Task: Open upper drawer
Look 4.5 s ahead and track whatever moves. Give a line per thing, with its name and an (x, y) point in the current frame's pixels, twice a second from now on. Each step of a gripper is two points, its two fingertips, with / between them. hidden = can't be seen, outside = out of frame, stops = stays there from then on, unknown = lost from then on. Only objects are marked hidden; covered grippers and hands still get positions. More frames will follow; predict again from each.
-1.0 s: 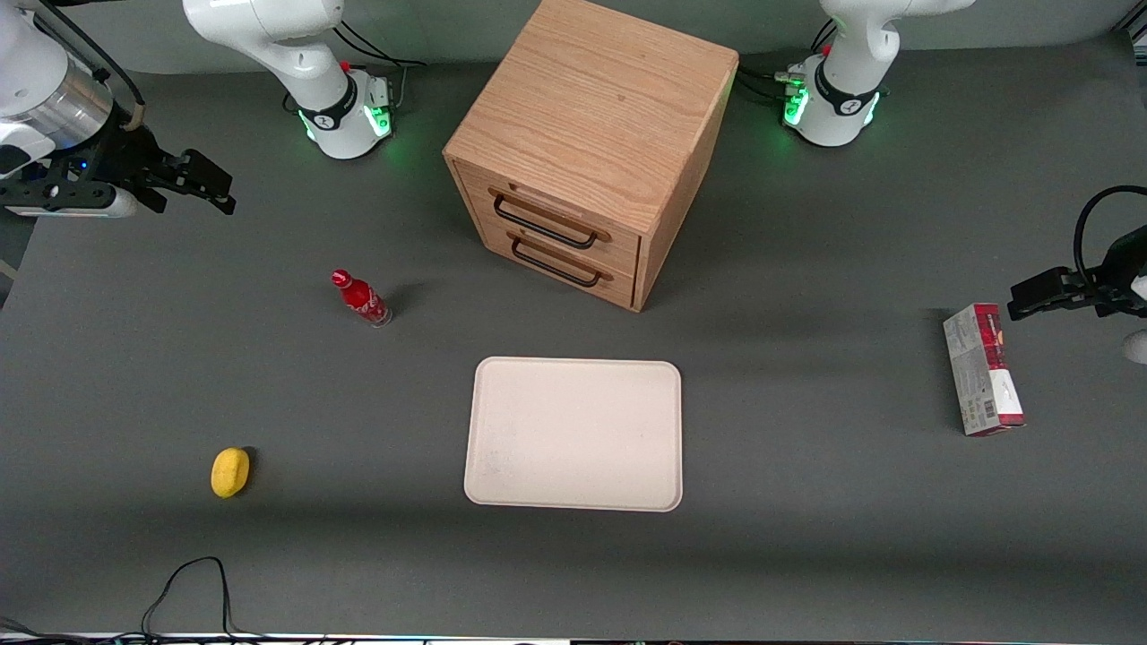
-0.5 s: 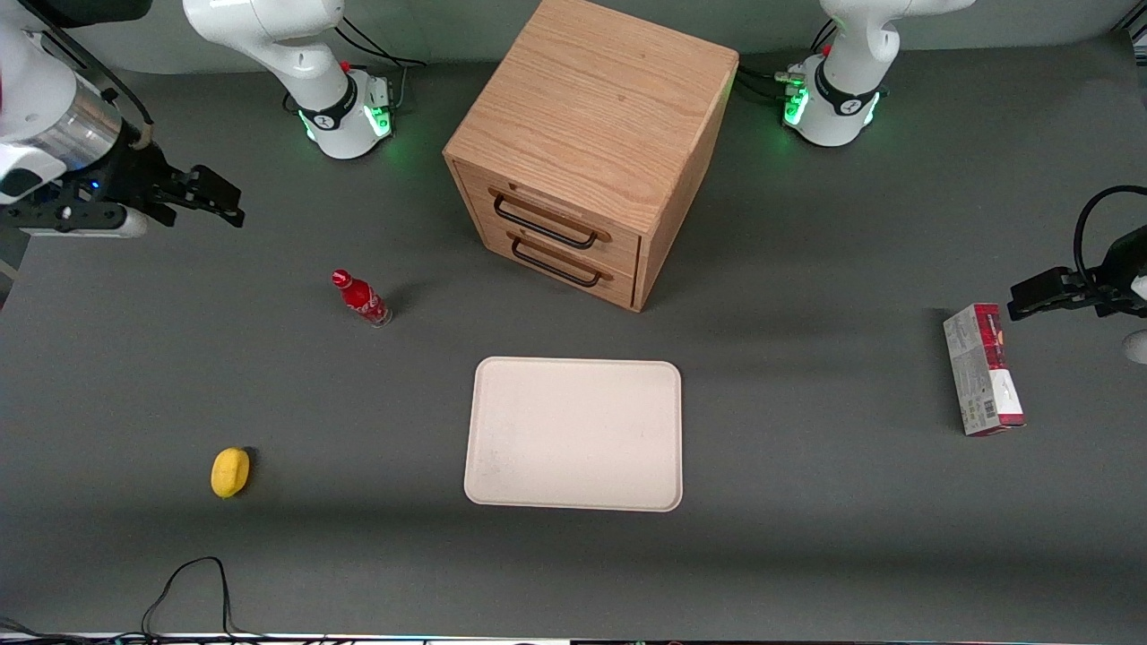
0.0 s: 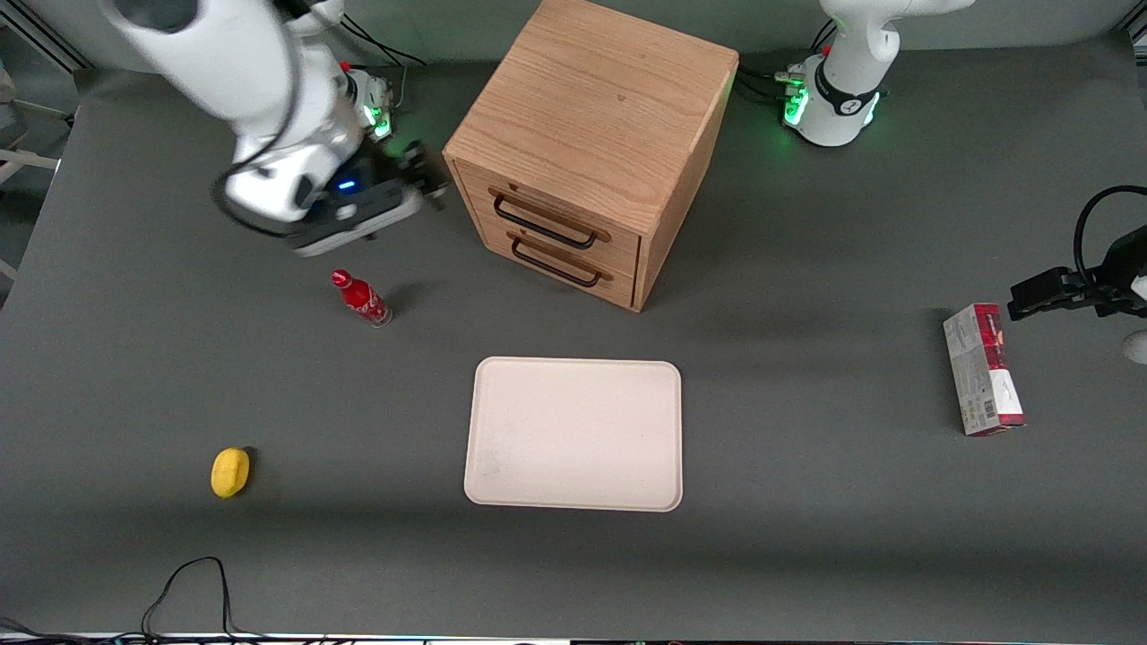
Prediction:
wooden upper drawer with black handle: (582, 149) (582, 149) (582, 149) (582, 149) (578, 157) (557, 198) (529, 249) (516, 273) (512, 280) (509, 285)
left gripper: (441, 197)/(432, 172) (490, 199)/(474, 174) (539, 201)/(516, 176) (550, 220)/(528, 203) (544, 239)/(533, 228) (518, 282)/(506, 272) (473, 331)/(457, 317) (394, 328)/(379, 310) (291, 288)/(281, 267) (217, 260)/(210, 237)

